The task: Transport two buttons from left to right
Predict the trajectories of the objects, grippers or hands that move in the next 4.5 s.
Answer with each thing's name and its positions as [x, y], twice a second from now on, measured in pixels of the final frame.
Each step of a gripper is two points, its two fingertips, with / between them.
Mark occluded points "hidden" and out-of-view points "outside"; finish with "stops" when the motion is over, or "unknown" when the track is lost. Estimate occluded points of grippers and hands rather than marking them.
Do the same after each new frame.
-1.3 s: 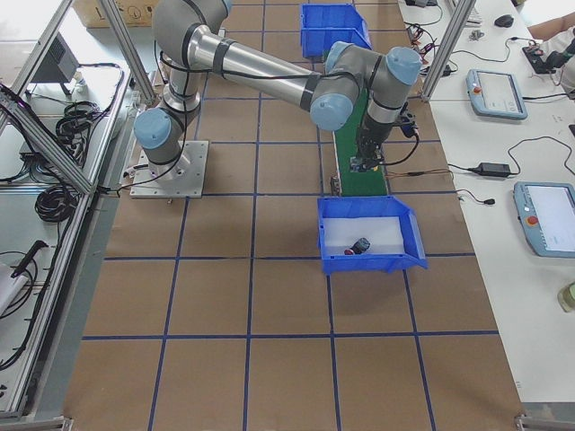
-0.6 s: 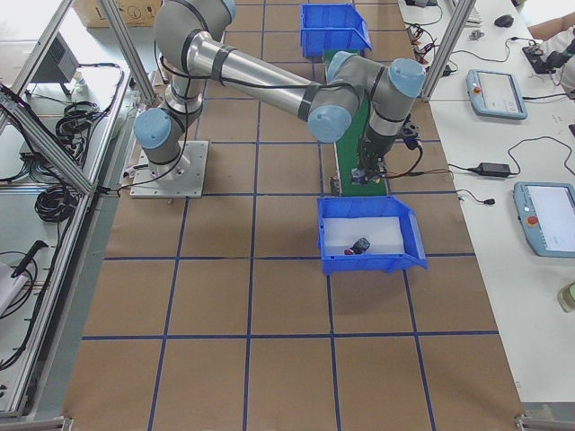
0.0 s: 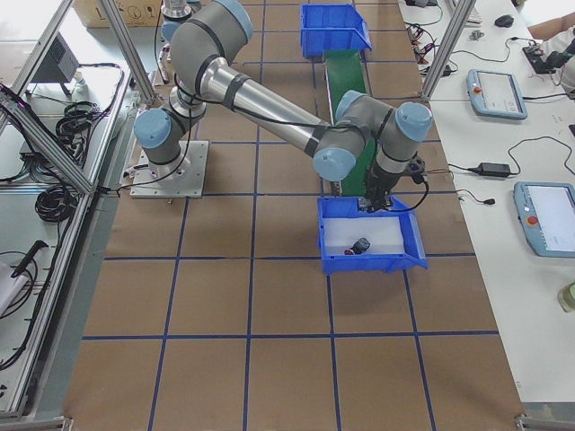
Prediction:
black button with yellow cap: [370, 205] [374, 214] [378, 223] [380, 230] [381, 233] stops
robot's right gripper: [367, 200]/[371, 210] [371, 220]/[375, 231] [376, 222]/[380, 233] [377, 223]/[381, 234] [375, 216]/[382, 235] [376, 188]/[386, 214] [370, 137]/[381, 160] [358, 83]/[369, 101] [319, 66]/[327, 84] [307, 66]/[313, 84]

